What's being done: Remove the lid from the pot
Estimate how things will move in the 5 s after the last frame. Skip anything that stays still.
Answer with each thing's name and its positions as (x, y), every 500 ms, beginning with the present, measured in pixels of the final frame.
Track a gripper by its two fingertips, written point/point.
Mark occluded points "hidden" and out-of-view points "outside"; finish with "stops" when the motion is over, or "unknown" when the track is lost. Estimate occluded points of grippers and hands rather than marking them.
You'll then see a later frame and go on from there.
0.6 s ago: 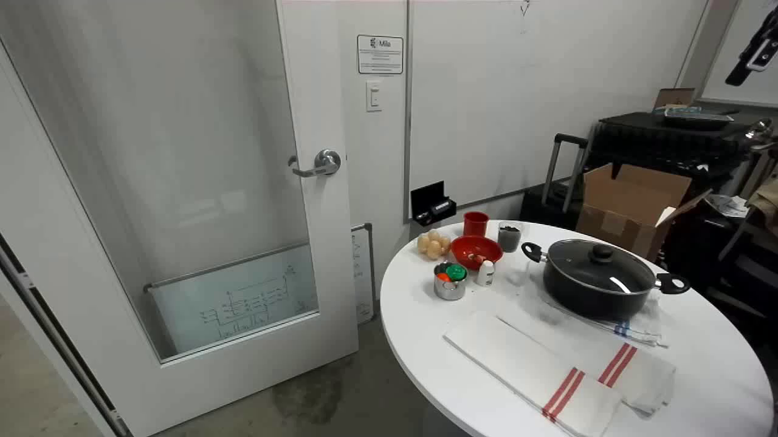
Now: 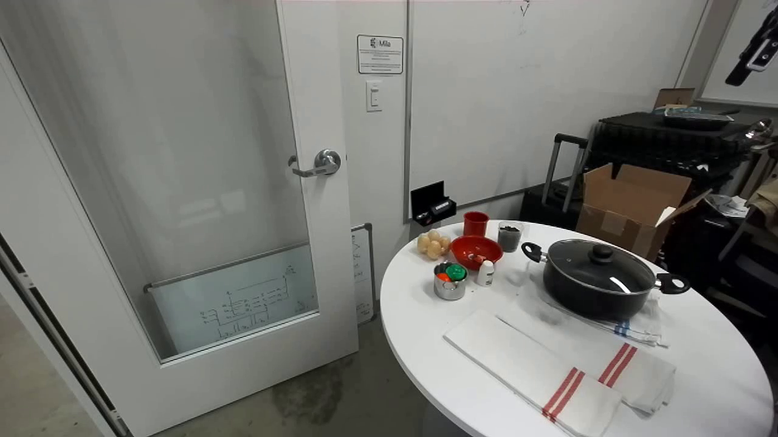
gripper: (732, 84)/(751, 71) (732, 84)/(751, 71) (725, 92)/(739, 82) (679, 137)/(676, 139) (647, 184)/(634, 194) (630, 210)/(614, 221) (623, 228)/(607, 239) (624, 239)/(608, 250) (615, 245)/(600, 257) (606, 250)/(597, 256) (605, 250)/(597, 256)

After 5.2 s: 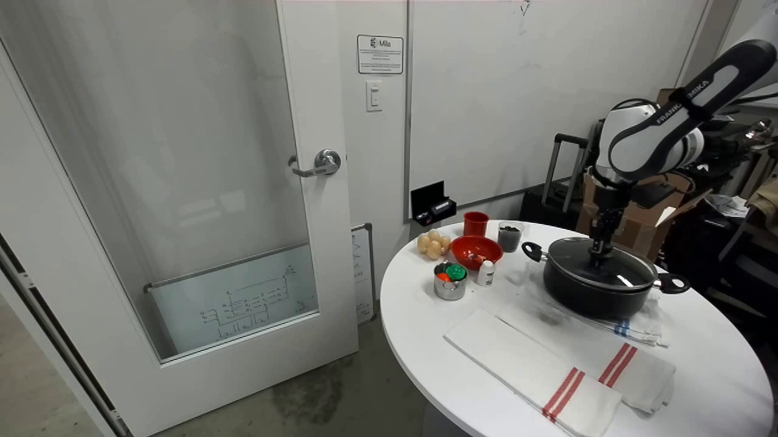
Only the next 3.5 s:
glass lid with black knob: (601, 263) (599, 240) (582, 239) (569, 263) (556, 287) (545, 310) (543, 325) (541, 333)
gripper: (605, 247)/(597, 252) (605, 224)/(597, 229) (585, 221)/(579, 229) (564, 241)/(560, 251) (550, 266)/(548, 278) (543, 288)/(542, 302) (539, 302)/(537, 316) (539, 314)/(538, 328)

